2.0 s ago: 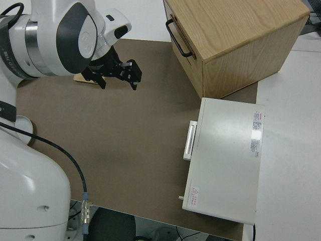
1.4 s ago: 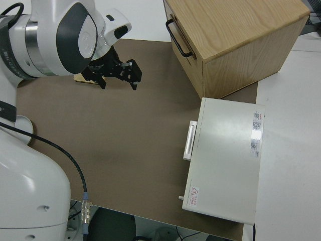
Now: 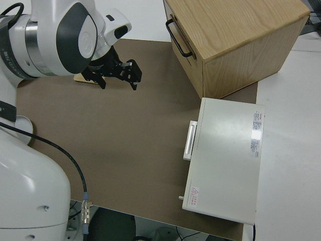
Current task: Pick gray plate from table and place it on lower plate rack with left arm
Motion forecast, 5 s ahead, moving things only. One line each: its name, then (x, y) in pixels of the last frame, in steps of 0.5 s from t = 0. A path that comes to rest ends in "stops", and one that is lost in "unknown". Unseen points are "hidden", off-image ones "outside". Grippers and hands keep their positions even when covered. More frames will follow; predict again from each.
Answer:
gray plate: (18, 132) (18, 131) (19, 131) (20, 131) (17, 127) (15, 123) hidden hidden hidden hidden hidden

